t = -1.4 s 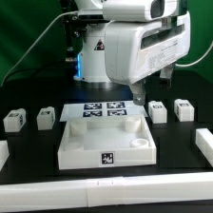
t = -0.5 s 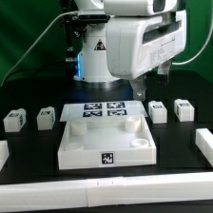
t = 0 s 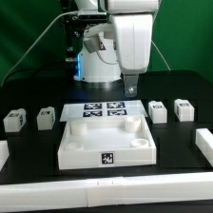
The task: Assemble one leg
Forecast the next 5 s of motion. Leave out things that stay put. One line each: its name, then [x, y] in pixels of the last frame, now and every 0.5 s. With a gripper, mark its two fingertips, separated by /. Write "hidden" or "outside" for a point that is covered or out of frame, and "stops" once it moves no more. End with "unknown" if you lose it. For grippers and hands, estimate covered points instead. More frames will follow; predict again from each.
white square tabletop: [107, 142] [107, 142] [107, 142] [107, 143] [107, 143] [104, 143] [103, 143] [103, 143] [106, 143] [107, 143] [121, 146]
robot gripper: [131, 97]/[129, 81] [121, 109]/[119, 92] [112, 122]/[110, 103] [104, 132]/[103, 112] [104, 132]/[103, 112] [101, 131]/[101, 112] [102, 135]/[101, 115] [101, 132]/[101, 122] [101, 130]/[101, 125] [101, 130]/[101, 126] [113, 132]/[112, 128]

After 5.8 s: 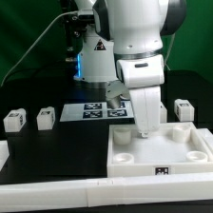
white square tabletop: [158, 152] [158, 155] [159, 156] [160, 157] stops
robot gripper: [144, 137]/[143, 133] [145, 140]/[144, 136] [145, 141]/[144, 137] [145, 142]/[144, 138] [146, 145]/[143, 136] [147, 150]/[142, 131] [147, 151]/[141, 129] [146, 141]/[143, 121] [156, 121]/[168, 106] [164, 113]/[192, 102] [171, 109]/[203, 99]

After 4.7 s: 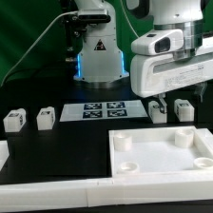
white table leg with tags: [184, 110] [184, 110] [184, 110] [184, 110] [184, 110] [184, 110] [184, 110] [184, 110] [183, 110] [183, 110] [187, 90]
robot gripper: [165, 113]/[198, 102] [174, 106]/[206, 98] [177, 105]/[209, 98] [175, 109]/[207, 102] [173, 111]/[205, 104] [171, 110]/[202, 103] [168, 110]/[198, 105] [171, 111]/[194, 107] [174, 111]/[188, 108] [174, 111]/[188, 108] [180, 94]/[195, 91]

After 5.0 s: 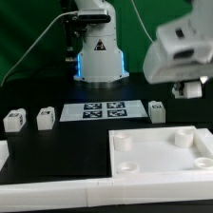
white table leg with tags: [187, 90] [193, 66] [195, 49] [203, 40] [208, 44] [206, 70] [207, 84] [197, 107] [200, 118] [205, 114] [191, 127]
robot gripper: [180, 94]/[195, 91] [184, 62]/[202, 58] [185, 41]/[205, 39] [194, 31]/[210, 29] [199, 34]/[211, 32] [196, 60]/[211, 57] [196, 74]/[211, 70] [187, 99]/[206, 93] [191, 113]/[210, 105] [196, 110]/[211, 101] [181, 122]/[200, 112]

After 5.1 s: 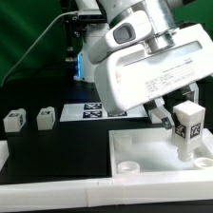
white table leg with tags: [188, 130] [199, 127] [202, 131] [207, 127] [208, 126] [208, 125] [211, 117] [207, 126] [207, 132] [211, 132] [211, 131]
robot gripper: [177, 125]/[196, 115] [188, 123]/[208, 112] [192, 127]/[211, 116] [197, 123]/[211, 112] [197, 121]/[211, 111] [198, 119]/[211, 109] [199, 111]/[211, 102] [194, 119]/[211, 111] [194, 124]/[211, 117] [202, 125]/[211, 117] [204, 124]/[211, 117]

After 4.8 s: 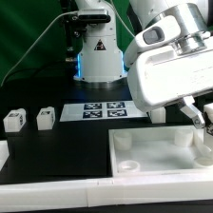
white table leg with tags: [211, 131] [210, 132] [207, 134] [204, 137] [204, 141] [206, 143] [206, 143] [206, 143] [206, 143] [208, 143] [208, 143]
robot gripper: [208, 124]/[211, 117] [198, 124]/[211, 117] [195, 126]/[211, 119] [193, 129]/[211, 122] [192, 133]/[211, 126] [192, 137]/[211, 127] [187, 140]/[211, 125] [185, 141]/[211, 124] [191, 131]/[211, 115] [200, 112]/[211, 97] [202, 109]/[211, 93]

